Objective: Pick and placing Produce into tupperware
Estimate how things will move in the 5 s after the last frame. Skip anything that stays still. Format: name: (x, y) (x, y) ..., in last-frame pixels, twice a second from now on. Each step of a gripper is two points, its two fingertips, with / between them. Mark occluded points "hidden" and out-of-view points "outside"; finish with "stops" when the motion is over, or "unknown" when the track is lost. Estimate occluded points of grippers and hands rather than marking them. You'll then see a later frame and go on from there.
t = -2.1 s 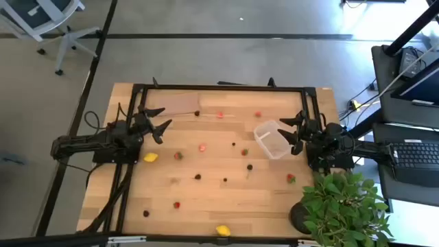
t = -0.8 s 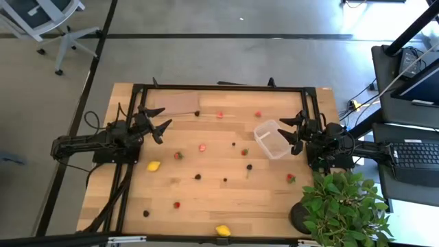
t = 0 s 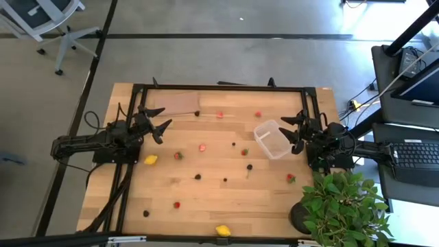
robot's right gripper: (279, 128)/(281, 118) (285, 114)/(289, 104) (282, 103)/(288, 96) (287, 149)/(295, 144) (286, 169)/(294, 163) (287, 179)/(295, 174) (287, 182)/(295, 177) (288, 182)/(294, 177) (280, 187)/(284, 184) (268, 151)/(273, 148) (270, 138)/(275, 135)

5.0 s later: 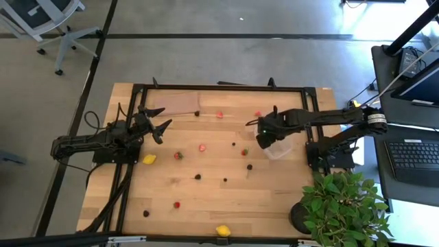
robot's right gripper: (270, 138)/(275, 135) (268, 141)/(274, 138) (259, 138)/(268, 133) (251, 99)/(261, 94) (249, 103)/(259, 97) (249, 105)/(258, 99) (252, 115)/(261, 109) (254, 119)/(262, 114) (256, 117)/(259, 115) (256, 112)/(258, 111) (271, 123)/(273, 122)

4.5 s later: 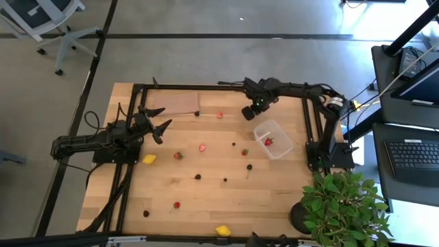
robot's right gripper: (256, 112)/(258, 111) (271, 123)/(273, 122) (271, 136)/(274, 135) (273, 141)/(276, 139) (266, 140)/(273, 136) (250, 149)/(254, 139) (249, 172)/(246, 161) (251, 173)/(248, 165) (251, 171)/(249, 166) (249, 160)/(248, 155) (259, 132)/(263, 128)

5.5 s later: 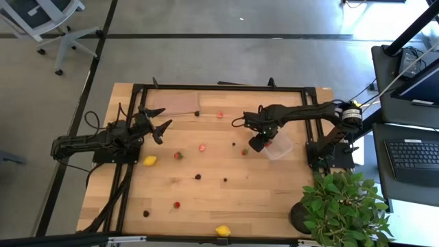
robot's right gripper: (263, 143)/(267, 139) (263, 144)/(268, 139) (258, 138)/(264, 130) (238, 147)/(238, 137) (245, 159)/(244, 150) (244, 157)/(243, 149) (243, 157)/(243, 149) (251, 156)/(251, 148) (241, 149)/(242, 140) (258, 139)/(264, 133) (262, 145)/(268, 139)

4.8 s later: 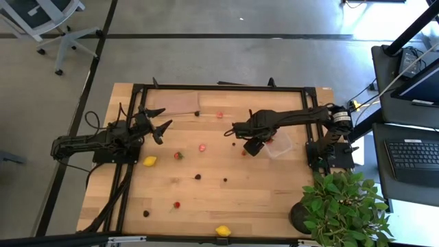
red strawberry with green leaves: (269, 140) hidden hidden hidden hidden hidden hidden hidden hidden hidden (250, 110)
clear plastic container: (274, 139) (275, 139) (268, 126) (261, 115) (255, 110) stops
robot's right gripper: (261, 143)/(267, 137) (265, 143)/(267, 140) (268, 138)/(269, 137) (258, 120)/(258, 119) (253, 121)/(253, 120) (252, 122)/(252, 118) (257, 120)/(257, 109) (243, 123)/(247, 112) (241, 153)/(240, 141) (244, 161)/(243, 149) (244, 159)/(244, 152)

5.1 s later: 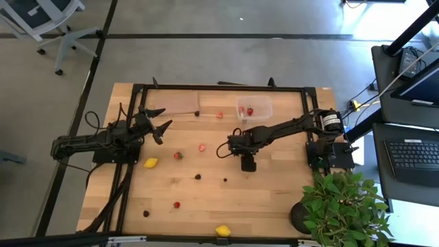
robot's right gripper: (244, 159)/(244, 152) (239, 151)/(239, 149) (230, 119)/(230, 119) (229, 120)/(229, 118) (229, 120)/(229, 118) (224, 124)/(224, 121) (221, 131)/(222, 118) (221, 135)/(223, 122) (220, 151)/(220, 139) stops

